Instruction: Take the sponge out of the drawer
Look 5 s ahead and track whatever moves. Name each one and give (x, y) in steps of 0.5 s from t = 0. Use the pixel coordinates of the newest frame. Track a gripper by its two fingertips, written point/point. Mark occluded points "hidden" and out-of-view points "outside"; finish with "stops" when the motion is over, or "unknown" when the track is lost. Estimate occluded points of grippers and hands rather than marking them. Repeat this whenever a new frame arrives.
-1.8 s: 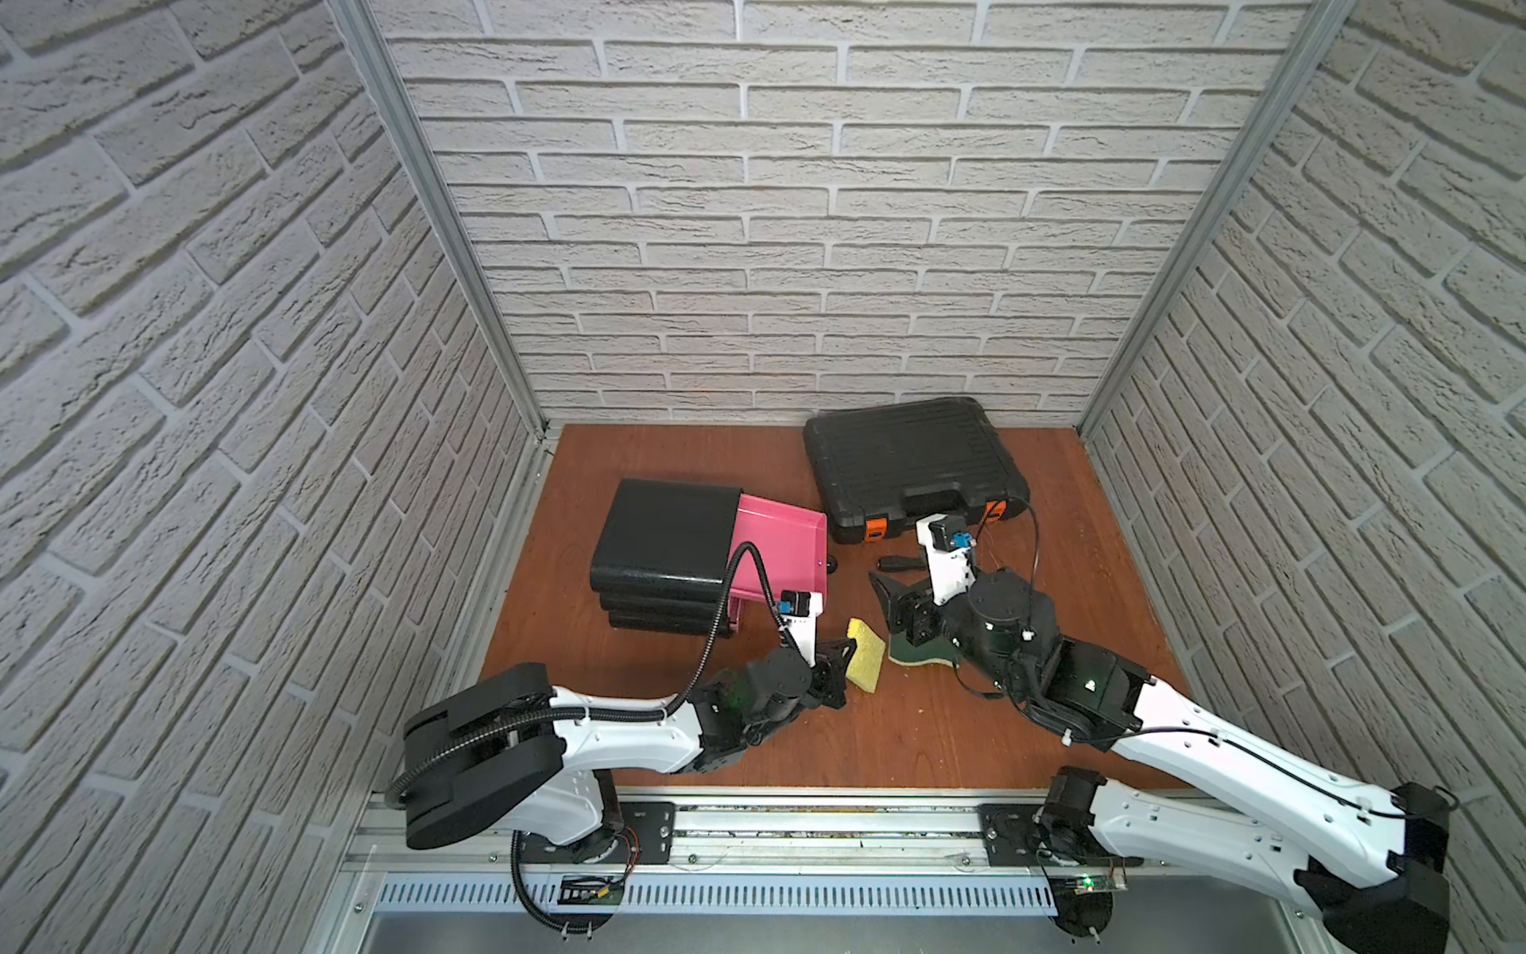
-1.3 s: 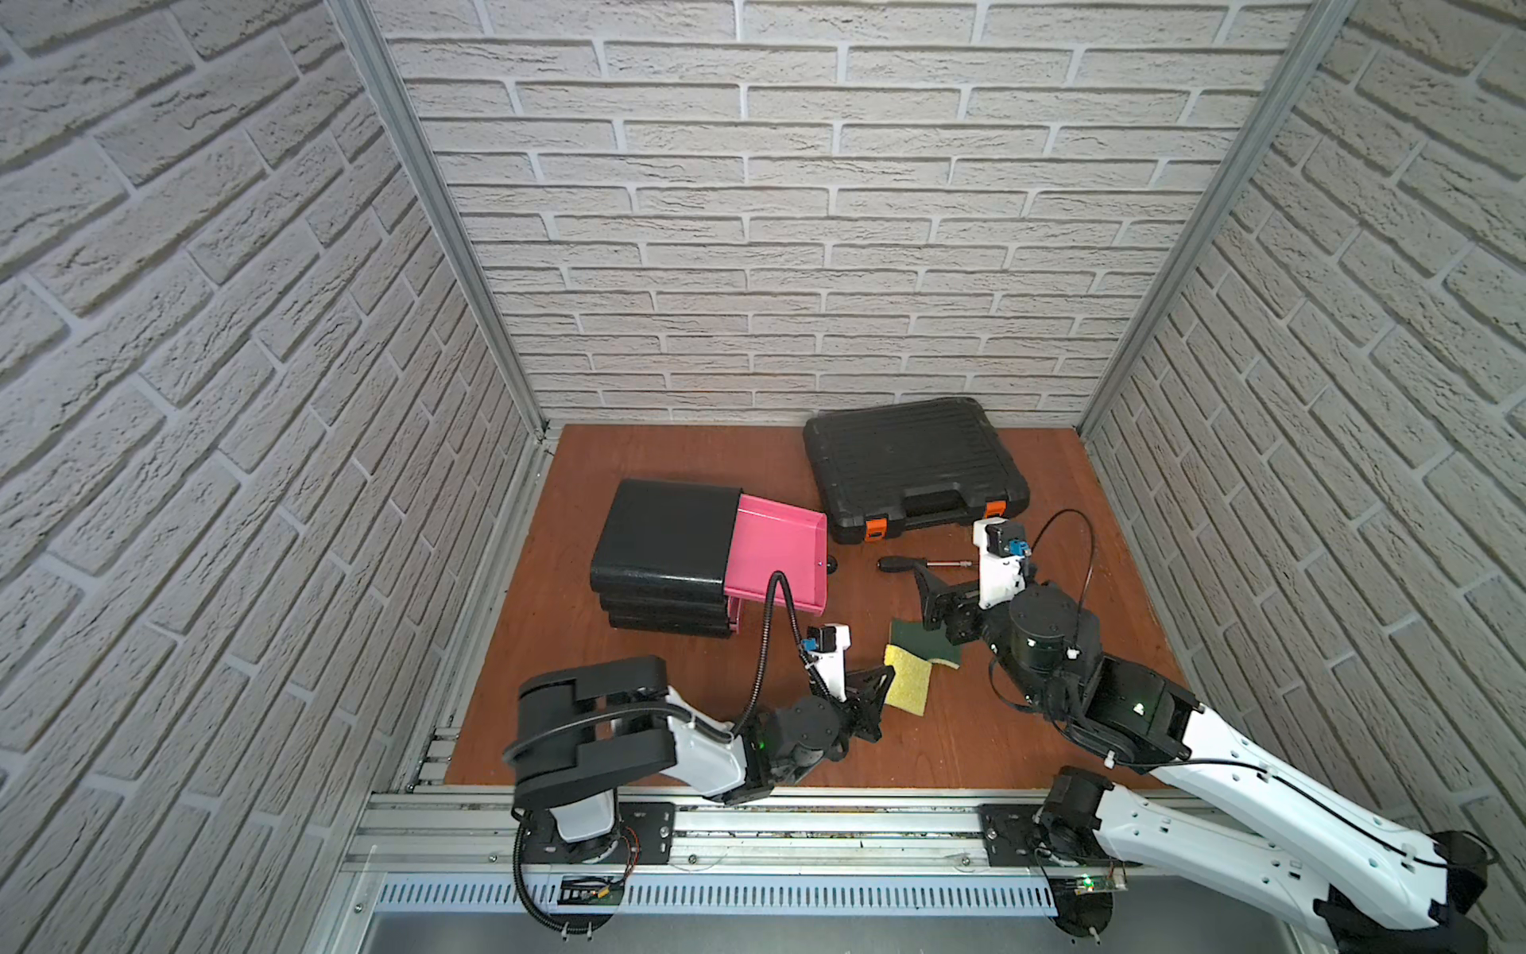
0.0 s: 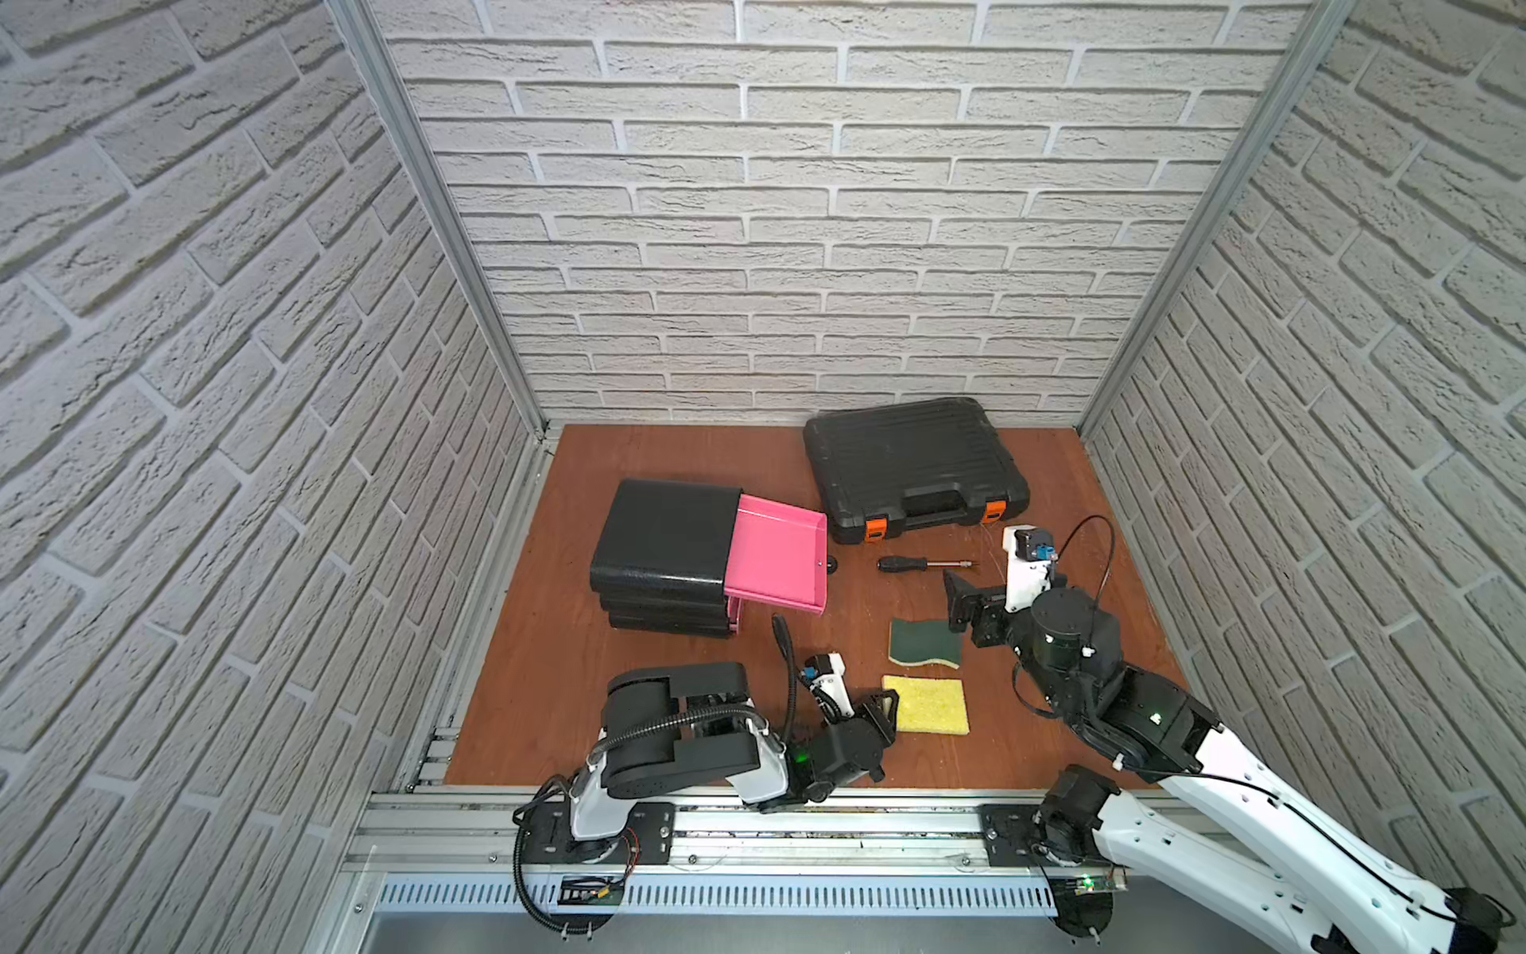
black drawer cabinet: (668, 556) (668, 556) (668, 556) (668, 556) (668, 556) (668, 556) (668, 556) (668, 556) (668, 556) (668, 556) (665, 599)
robot's left gripper: (885, 701)/(897, 695) (885, 702)/(910, 690) (886, 702)/(919, 687) (868, 698)/(922, 687) (838, 622)/(904, 634) (689, 543)/(758, 546) (585, 542)/(652, 524) (580, 561)/(643, 541) stops
robot's right gripper: (947, 571)/(1012, 564) (952, 572)/(1017, 565) (953, 571)/(1019, 566) (951, 573)/(1017, 567) (920, 585)/(981, 573) (892, 577)/(941, 567) (850, 581)/(892, 572) (821, 583)/(862, 574) (808, 587)/(846, 579) (805, 592)/(819, 590) (815, 586)/(817, 586)

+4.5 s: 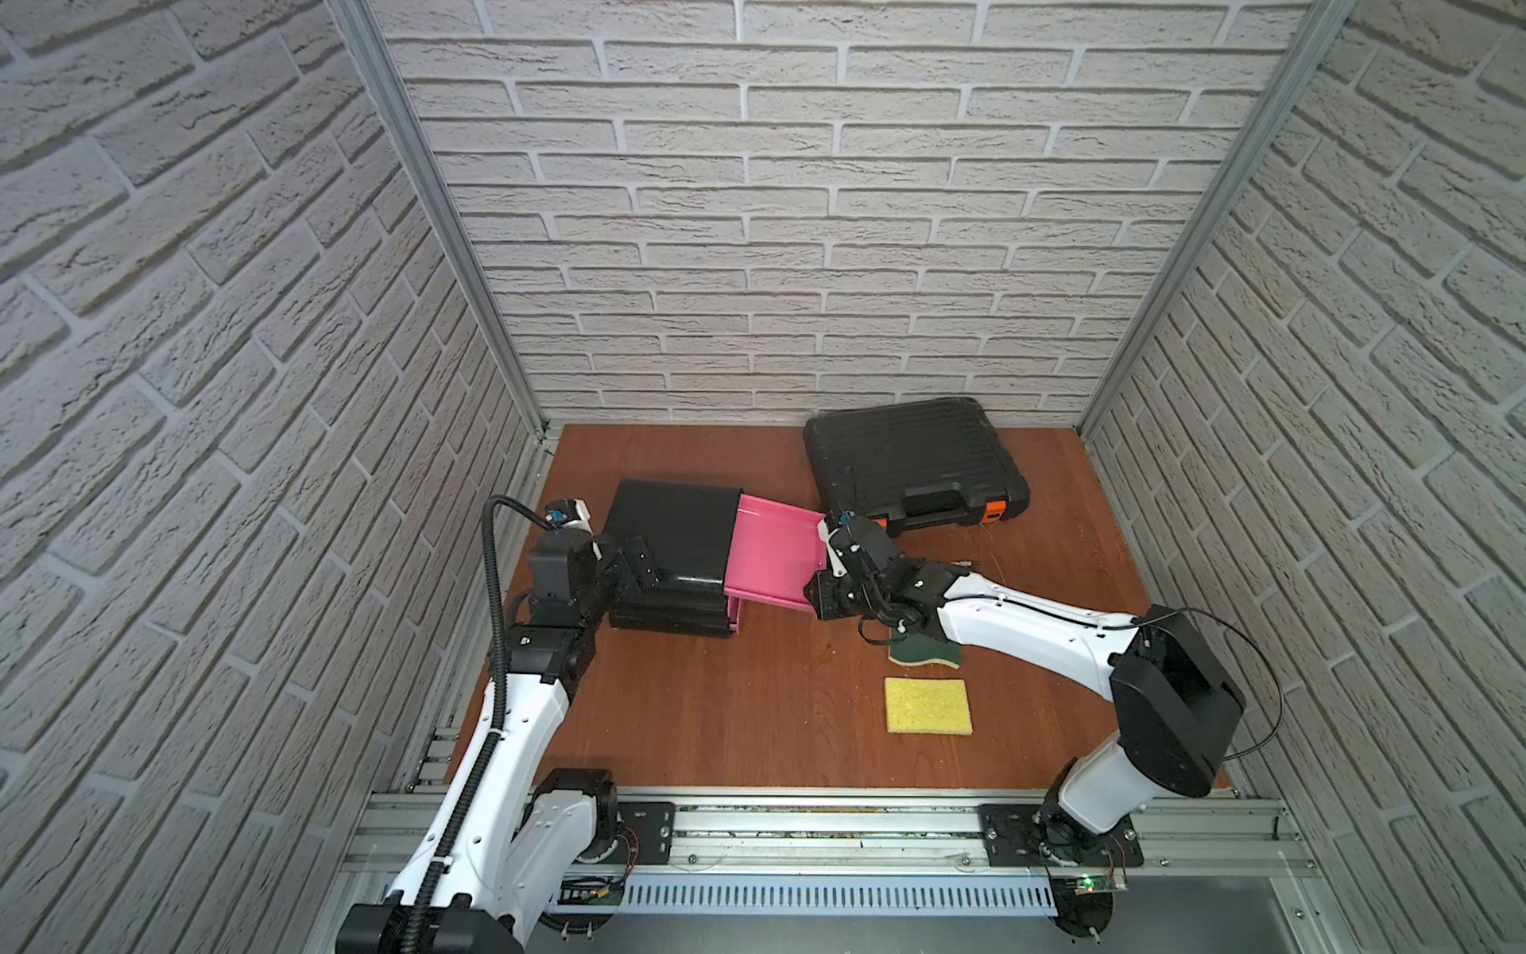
black drawer cabinet: (668, 556) (665, 599) (675, 595) (685, 592) (690, 591) (691, 591) (691, 591) (686, 586) (676, 583) (667, 578) (661, 577)
pink drawer with black knob: (777, 553) (768, 563) (772, 557) (759, 558) (741, 562) (737, 563) (726, 565) (712, 563) (699, 561) (691, 559) (685, 558)
robot's left gripper: (586, 564)/(645, 543) (591, 561)/(649, 541) (606, 558)/(661, 540) (612, 554)/(667, 538) (620, 551)/(673, 536) (612, 553)/(666, 535) (622, 569)/(674, 549) (632, 552)/(680, 532) (624, 530)/(672, 511) (618, 529)/(666, 508) (595, 521)/(647, 497)
robot's right gripper: (805, 592)/(819, 590) (815, 586)/(817, 586) (818, 574)/(820, 574) (810, 573)/(813, 572) (764, 575)/(791, 565) (808, 564)/(863, 547) (790, 591)/(841, 569) (759, 610)/(805, 586) (741, 595)/(787, 571) (738, 579)/(784, 551) (736, 580)/(780, 551)

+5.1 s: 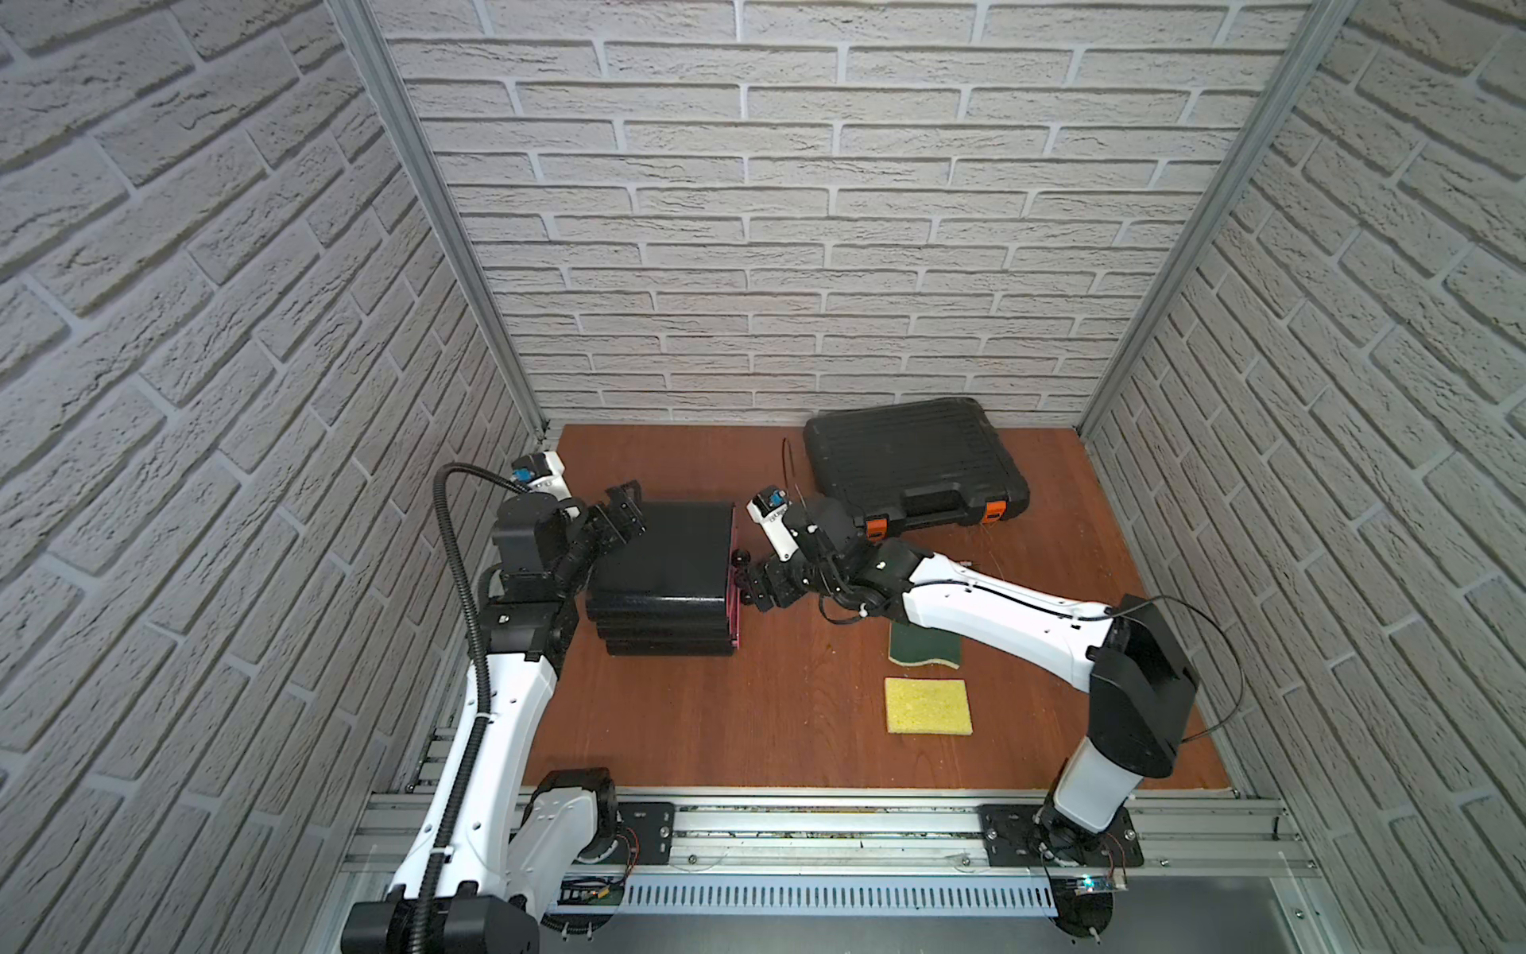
pink drawer with black knob: (689, 580) (689, 580) (689, 580) (689, 580) (689, 580) (689, 580) (710, 580) (755, 578) (772, 583) stops
pale yellow sponge: hidden hidden hidden hidden hidden hidden hidden (722, 582) (741, 585) (756, 587) (756, 587)
orange-yellow sponge: hidden hidden hidden hidden hidden hidden (727, 577) (763, 575) (787, 584) (799, 591) (799, 591)
robot's left gripper: (583, 508)/(637, 484) (669, 513)/(714, 505) (684, 527)/(725, 518) (687, 532)/(728, 522) (686, 526)/(726, 517) (688, 516)/(727, 507) (680, 513)/(718, 503) stops
robot's right gripper: (739, 577)/(782, 548) (760, 577)/(785, 561) (746, 595)/(765, 581) (734, 585)/(749, 573) (734, 580)/(746, 571) (735, 579)/(742, 574) (756, 577)/(764, 572) (802, 577)/(810, 574) (824, 571)/(826, 571) (826, 572)/(836, 569) (777, 575)/(794, 568)

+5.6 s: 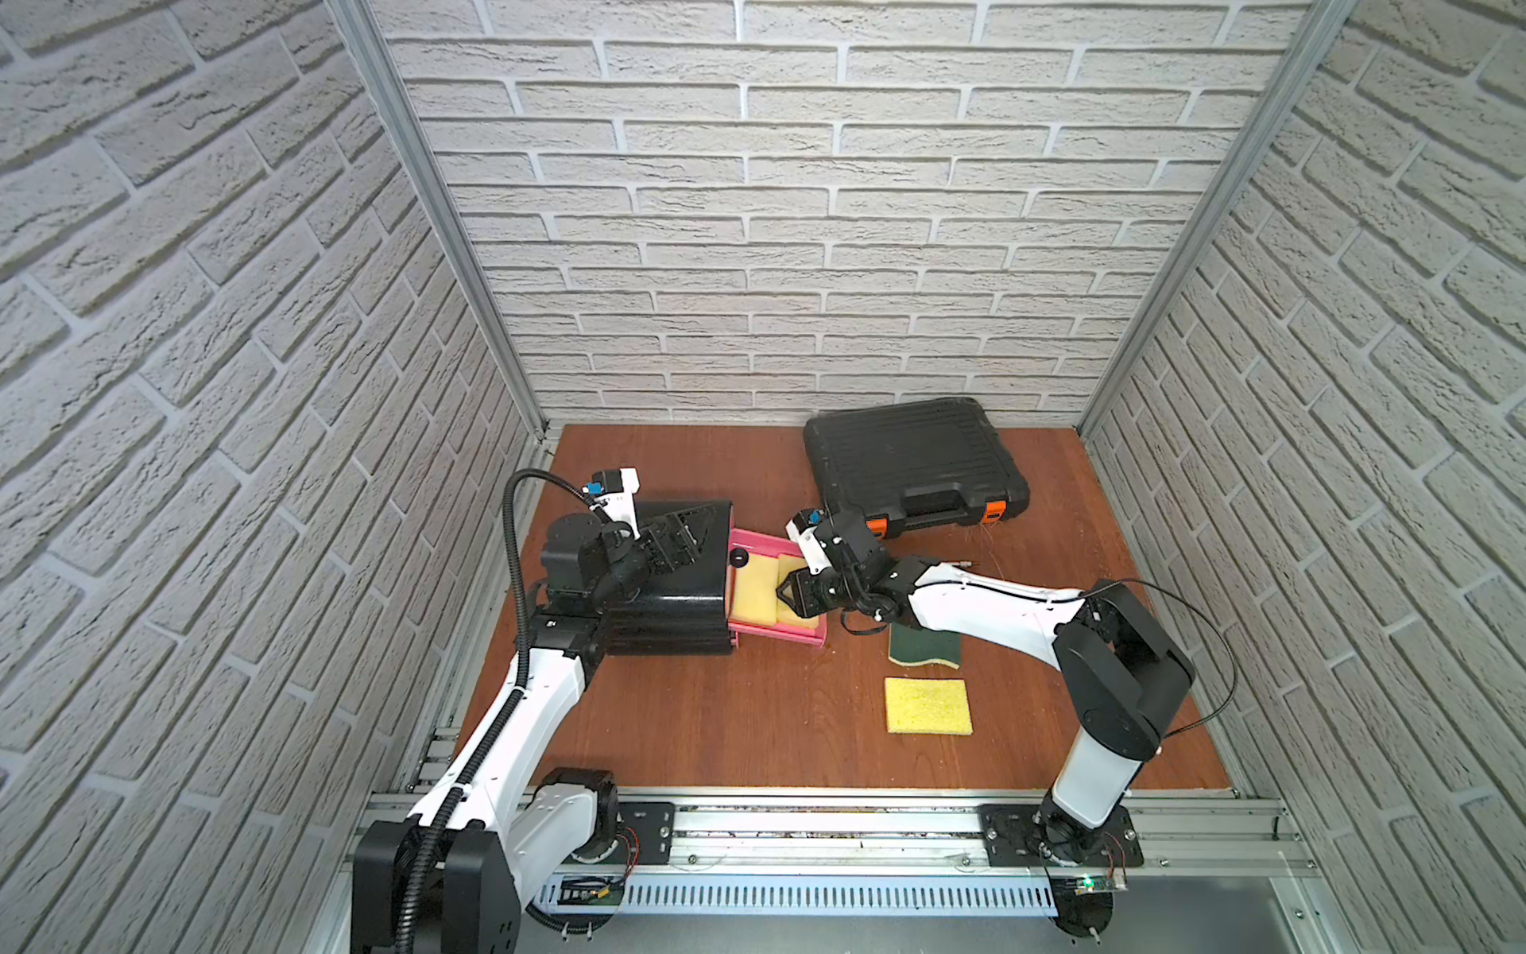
robot's right gripper: (777, 594)/(793, 588) (763, 593)/(777, 589) (750, 592)/(764, 587) (750, 592)/(769, 586) (750, 592)/(773, 584) (759, 594)/(783, 586) (752, 594)/(775, 586) (746, 592)/(768, 585) (738, 592)/(761, 584) (747, 588)/(749, 587) (765, 586)/(766, 586)

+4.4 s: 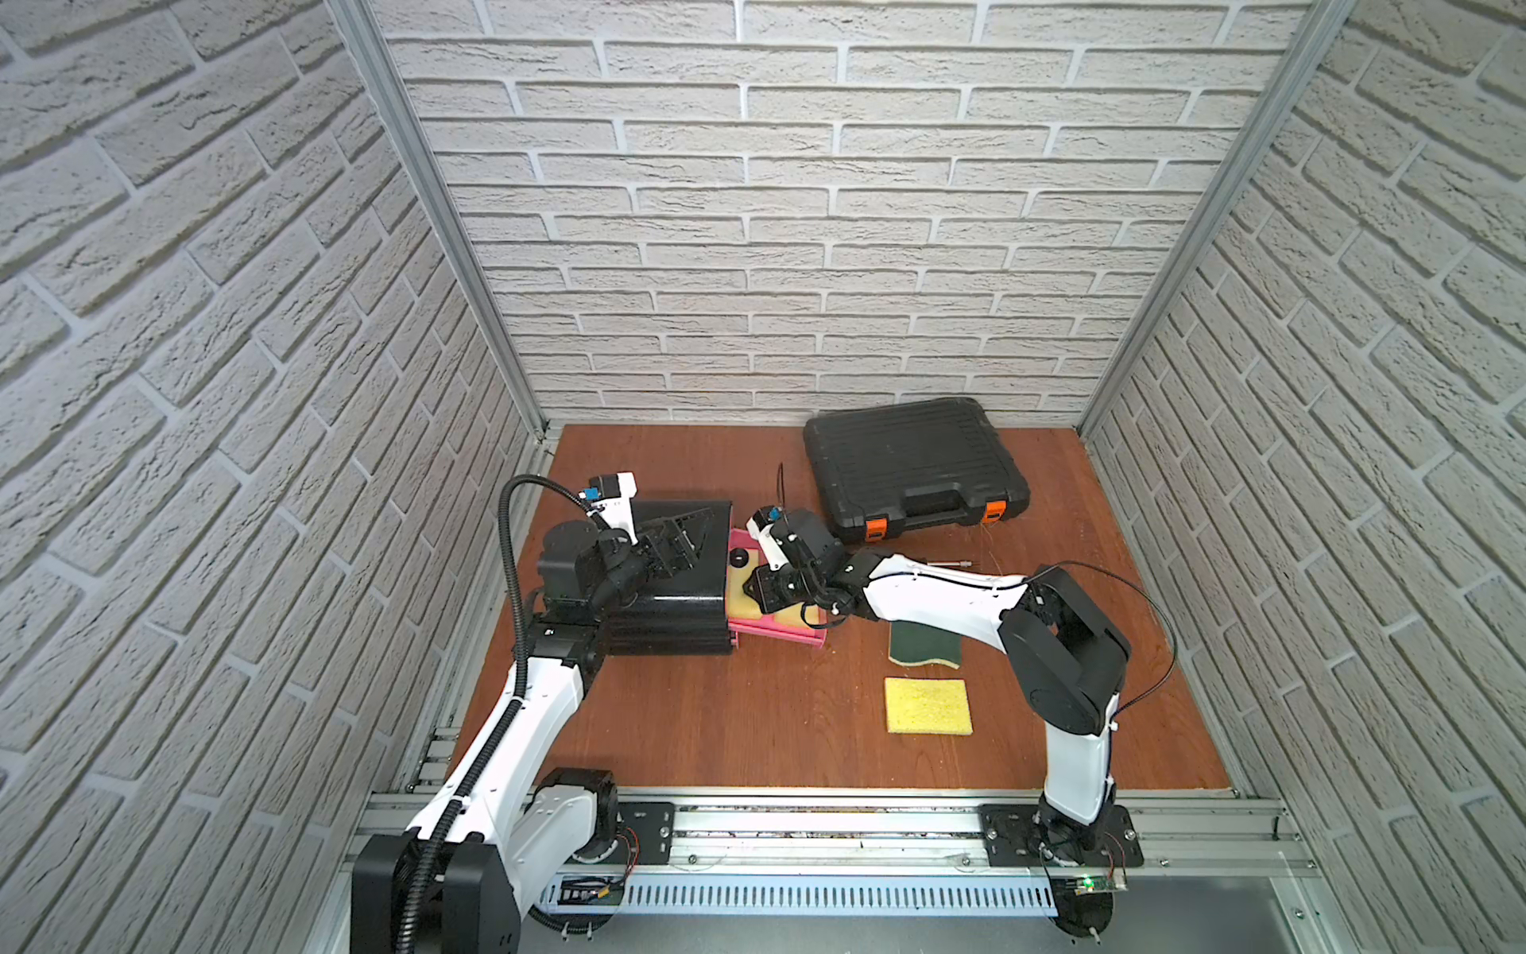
pale yellow sponge: (749, 584) (757, 578) (776, 575) (806, 575) (813, 606) (815, 606) (815, 602) (814, 597) (809, 588) (821, 602) (848, 647)
robot's left gripper: (671, 523)/(710, 514) (668, 526)/(707, 517) (666, 536)/(706, 525) (703, 533)/(741, 531) (763, 552)/(794, 565) (779, 561)/(802, 576) (785, 564)/(805, 579) (796, 573)/(798, 575) (785, 567)/(788, 568) (792, 582)/(794, 582) (823, 634)/(826, 634)
robot's right gripper: (744, 590)/(751, 587) (762, 590)/(763, 590) (790, 569)/(791, 568) (821, 572)/(821, 571) (826, 597)/(827, 595) (827, 595)/(828, 594) (826, 590)/(826, 589) (826, 585)/(826, 583) (823, 562)/(843, 535) (859, 561)/(888, 546) (886, 570)/(918, 560)

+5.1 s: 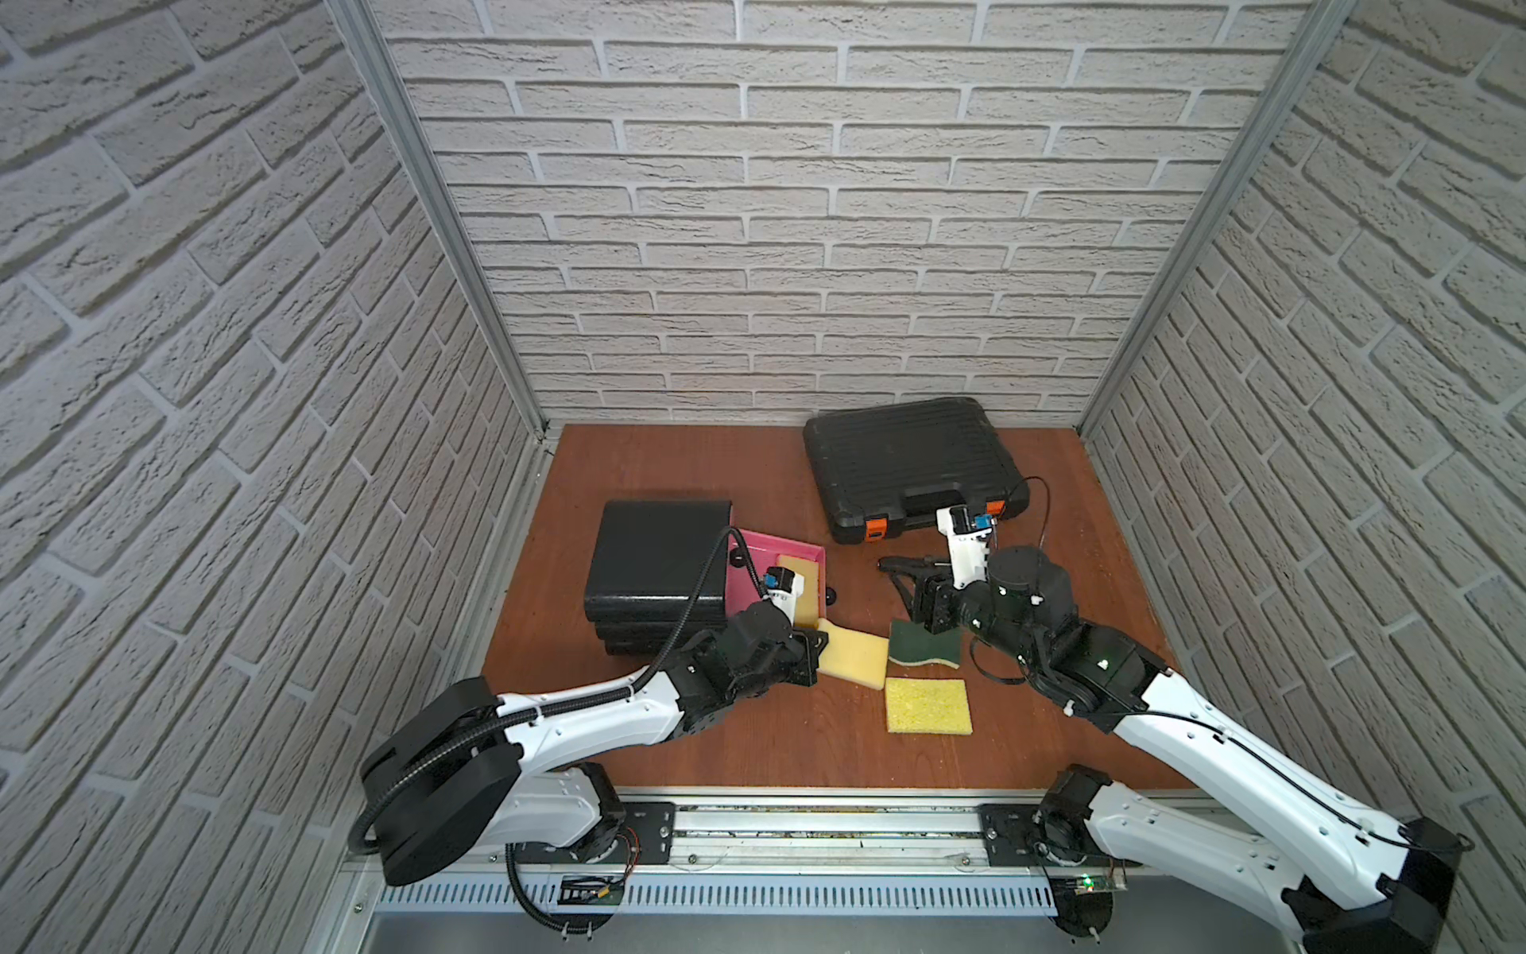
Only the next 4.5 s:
robot's left gripper: (823, 637)/(826, 637) (834, 640)/(837, 640) (832, 633)/(835, 633) (829, 631)/(839, 632) (820, 627)/(842, 630) (793, 618)/(828, 622) (755, 600)/(796, 602) (734, 595)/(773, 594) (757, 583)/(796, 585) (665, 569)/(713, 564)
robot's right gripper: (891, 570)/(924, 561) (910, 579)/(947, 571) (912, 581)/(950, 573) (910, 582)/(948, 575) (907, 586)/(945, 578) (903, 588)/(941, 581) (882, 608)/(917, 601) (858, 621)/(886, 615) (802, 620)/(828, 611) (792, 618)/(819, 610)

